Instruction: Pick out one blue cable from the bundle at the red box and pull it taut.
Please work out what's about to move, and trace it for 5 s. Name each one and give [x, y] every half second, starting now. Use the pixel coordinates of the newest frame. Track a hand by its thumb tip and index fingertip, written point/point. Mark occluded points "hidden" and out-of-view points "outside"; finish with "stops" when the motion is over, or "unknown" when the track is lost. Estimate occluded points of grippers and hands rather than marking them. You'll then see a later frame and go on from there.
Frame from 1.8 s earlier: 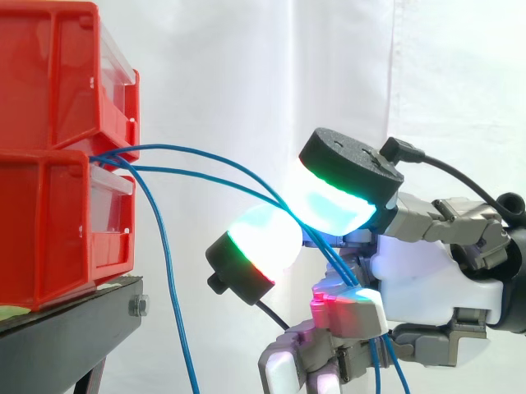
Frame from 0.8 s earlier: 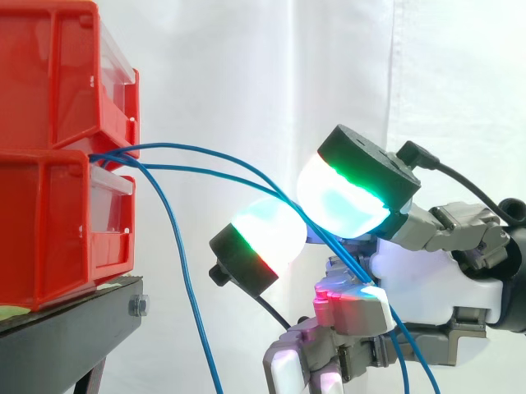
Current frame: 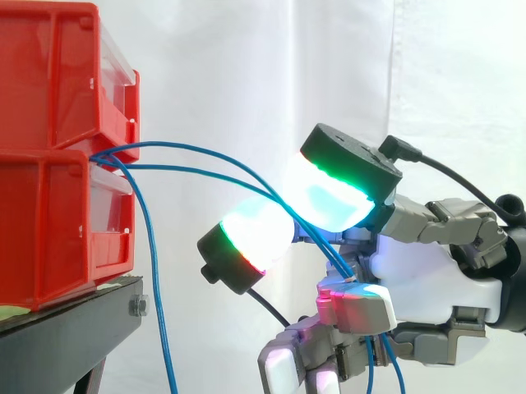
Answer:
blue cable: [279, 203] [276, 206] [277, 205] [281, 202] [286, 200] [290, 197] [282, 199] [279, 200] [278, 200] [278, 195] [280, 192]
blue cable: [281, 201] [276, 204] [278, 204] [283, 202] [288, 200] [293, 198] [285, 200] [282, 203] [282, 203] [285, 199] [288, 197]
blue cable: [155, 265] [151, 265] [169, 265] [164, 265] [158, 265] [152, 264] [160, 264] [165, 264] [171, 262] stops
robot hand: [306, 214]/[278, 206] [298, 217]/[273, 209] [302, 224]/[279, 212] [305, 219]/[279, 208] [309, 213]/[278, 204] [313, 208]/[278, 199] [301, 209]/[275, 201] [298, 213]/[273, 201] [299, 214]/[274, 199] [302, 211]/[275, 194] [306, 210]/[276, 191]

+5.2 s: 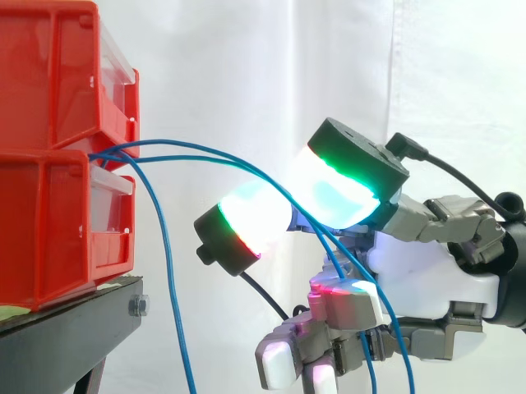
blue cable: [280, 192] [285, 199] [290, 204] [301, 187] [307, 191] [303, 194] [302, 197] [290, 194] [284, 193] [280, 184] [299, 171]
blue cable: [288, 197] [291, 207] [298, 239] [287, 227] [284, 231] [279, 230] [278, 228] [283, 218] [283, 215] [279, 214] [300, 206]
blue cable: [169, 259] [160, 262] [156, 267] [168, 261] [156, 262] [147, 263] [145, 263] [157, 261] [164, 260] [151, 260] [178, 250]
robot hand: [307, 210]/[276, 190] [310, 221]/[274, 196] [310, 240]/[274, 201] [323, 267]/[285, 183] [333, 288]/[278, 182] [324, 240]/[274, 186] [317, 204]/[272, 187] [306, 199]/[272, 189] [301, 205]/[272, 191] [295, 195]/[267, 176] [318, 186]/[295, 170]

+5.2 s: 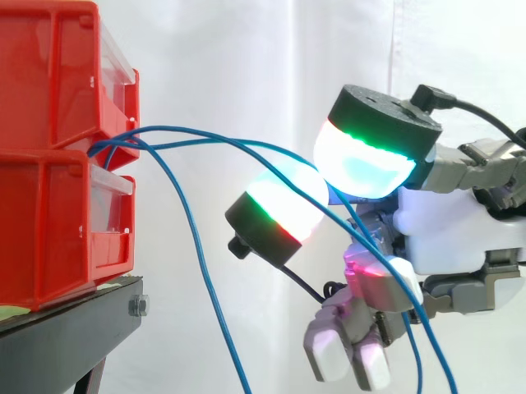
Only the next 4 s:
blue cable: [311, 166] [335, 176] [317, 218] [316, 205] [315, 197] stops
blue cable: [313, 201] [302, 209] [286, 228] [295, 222] [301, 218] stops
blue cable: [198, 245] [233, 232] [254, 225] [247, 222] [240, 222] stops
robot hand: [334, 183]/[312, 170] [367, 197]/[348, 183] [352, 239]/[331, 225] [339, 220]/[318, 207] [331, 209]/[314, 197] stops

